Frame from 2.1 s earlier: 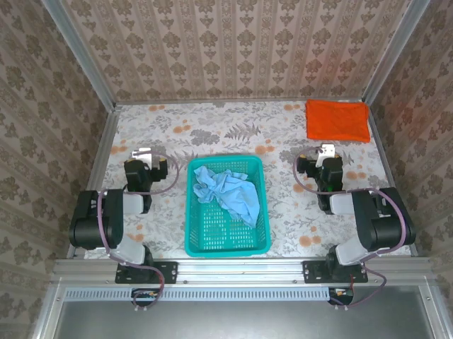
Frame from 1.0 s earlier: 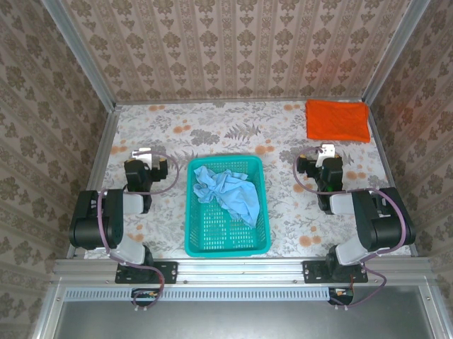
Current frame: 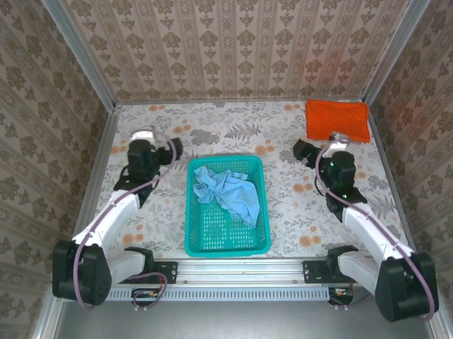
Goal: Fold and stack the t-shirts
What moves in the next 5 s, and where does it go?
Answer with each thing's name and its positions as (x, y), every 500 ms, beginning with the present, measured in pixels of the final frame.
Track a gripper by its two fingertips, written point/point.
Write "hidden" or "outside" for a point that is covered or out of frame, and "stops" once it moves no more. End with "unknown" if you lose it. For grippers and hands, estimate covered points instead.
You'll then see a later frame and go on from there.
teal plastic basket: (227, 206) (227, 206) (227, 206) (227, 206) (222, 194) (212, 175) (203, 164) (202, 164) (184, 155) (154, 137) (133, 119)
light blue printed t-shirt: (229, 193) (229, 193) (227, 193) (240, 169) (268, 166) (301, 189) (310, 198) (309, 198) stops
robot's left gripper: (151, 145)/(175, 140) (175, 168)/(199, 166) (176, 201)/(192, 200) (179, 201)/(194, 200) (184, 201)/(193, 201) (178, 175)/(181, 175) (152, 160)/(172, 158) (212, 145)/(235, 146) (221, 170)/(231, 171) (187, 142)/(190, 143) (165, 123)/(168, 124)
robot's right gripper: (299, 140)/(320, 146) (230, 177)/(249, 171) (219, 190)/(234, 184) (227, 168)/(228, 168) (334, 133)/(335, 134) (318, 155)/(320, 155) (292, 176)/(293, 177) (286, 175)/(287, 176) (285, 175)/(286, 176) (283, 177)/(284, 177) (282, 177)/(283, 177)

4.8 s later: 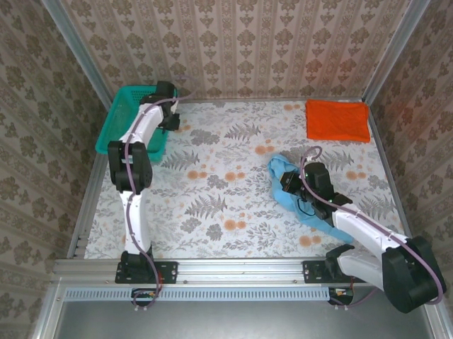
teal plastic basket: (137, 121) (128, 117) (122, 119) stops
light blue printed t-shirt: (306, 199) (306, 199) (306, 199) (299, 199) (263, 197) (228, 195) (228, 195) (228, 195) (231, 186) (245, 140) (240, 134)
robot's left gripper: (168, 127)/(171, 127) (158, 120)/(161, 121) (147, 121)/(155, 123) (154, 98)/(180, 101) (151, 142)/(178, 135) (191, 175)/(215, 174) (220, 168)/(242, 169) (228, 167)/(243, 169) (236, 170)/(236, 170) (207, 81)/(207, 81) (185, 83)/(186, 83)
robot's right gripper: (282, 177)/(283, 177) (281, 177)/(282, 177) (281, 177)/(282, 177) (276, 173)/(277, 173) (237, 163)/(250, 162) (268, 192)/(282, 193) (266, 204)/(276, 205) (263, 198)/(267, 199) (264, 196)/(264, 196) (286, 133)/(287, 133) (305, 131)/(306, 131)

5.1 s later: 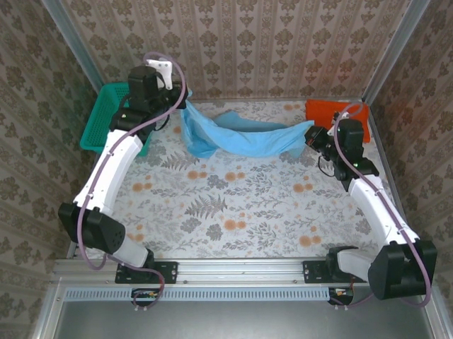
light blue printed t-shirt: (239, 134) (244, 137) (236, 145) (238, 123) (234, 134) (234, 137) (234, 140) (236, 144) (239, 149) (242, 153) (242, 159)
robot's left gripper: (185, 85)/(185, 85) (155, 88)/(156, 88) (178, 69)/(178, 69) (164, 58)/(165, 59) (149, 135)/(174, 137) (176, 152)/(197, 149) (166, 191)/(182, 183) (165, 201)/(179, 193) (171, 199)/(171, 199) (176, 216)/(178, 215) (150, 184)/(165, 174)
robot's right gripper: (307, 131)/(307, 131) (334, 124)/(334, 124) (311, 109)/(311, 109) (322, 76)/(322, 76) (328, 161)/(341, 169) (300, 165)/(312, 172) (300, 171)/(311, 178) (300, 173)/(307, 178) (304, 173)/(304, 174) (319, 193)/(320, 194) (325, 204)/(325, 205)

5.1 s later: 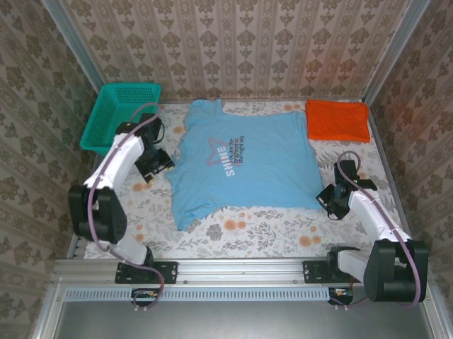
light blue printed t-shirt: (242, 160) (242, 161) (242, 161) (242, 161) (242, 161) (242, 161) (242, 161) (242, 159) (245, 115) (240, 100) (236, 130)
robot's left gripper: (155, 179)/(168, 171) (171, 174)/(183, 169) (171, 227)/(184, 222) (183, 232)/(184, 231) (167, 226)/(184, 216) (173, 236)/(180, 221) (174, 231)/(176, 221) (173, 215)/(173, 215) (175, 93)/(175, 93) (141, 69)/(141, 69) (157, 124)/(157, 124)
robot's right gripper: (325, 206)/(325, 207) (323, 205)/(324, 206) (316, 202)/(316, 203) (314, 202)/(315, 202) (315, 201)/(315, 202) (309, 200)/(309, 200) (307, 201)/(307, 201) (309, 200)/(309, 201) (319, 78)/(319, 78) (328, 73)/(328, 73) (331, 123)/(331, 124)

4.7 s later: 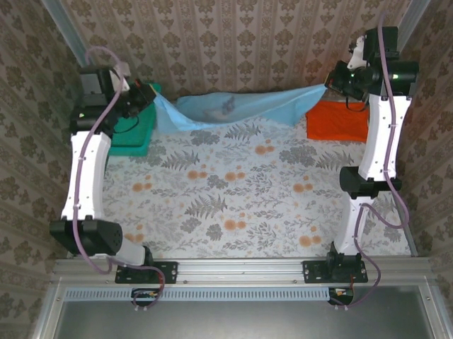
light blue printed t-shirt: (236, 109) (237, 144) (235, 131) (223, 117) (234, 174) (236, 189) stops
robot's left gripper: (154, 92)/(154, 92) (155, 134)/(155, 134) (152, 75)/(152, 75) (143, 108)/(143, 108) (133, 174)/(152, 165) (158, 168)/(177, 158) (154, 225)/(168, 217) (158, 246)/(168, 239) (156, 252)/(166, 246) (158, 251)/(166, 246) (163, 254)/(172, 248)
robot's right gripper: (329, 84)/(329, 84) (325, 168)/(325, 168) (317, 101)/(318, 102) (312, 135)/(312, 135) (310, 196)/(321, 203) (312, 185)/(325, 195) (298, 211)/(309, 217) (296, 211)/(303, 216) (299, 213)/(301, 214) stops

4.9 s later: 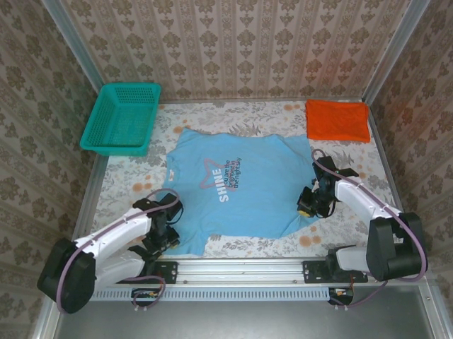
light blue printed t-shirt: (236, 189) (236, 189) (238, 172) (236, 151) (231, 130) (236, 154) (239, 163) stops
robot's left gripper: (161, 255)/(171, 248) (170, 249)/(170, 249) (168, 197)/(168, 197) (167, 63)/(167, 63) (147, 96)/(147, 96) (143, 191)/(162, 182) (166, 175)/(184, 168) (177, 176)/(193, 171) (160, 195)/(175, 190) (151, 192)/(166, 186) (158, 224)/(164, 220)
robot's right gripper: (300, 212)/(301, 212) (301, 209)/(302, 210) (313, 190)/(313, 191) (328, 78)/(328, 78) (315, 127)/(315, 127) (310, 183)/(321, 192) (316, 179)/(327, 188) (300, 197)/(309, 203) (304, 204)/(313, 210) (311, 196)/(322, 204) (316, 212)/(321, 216)

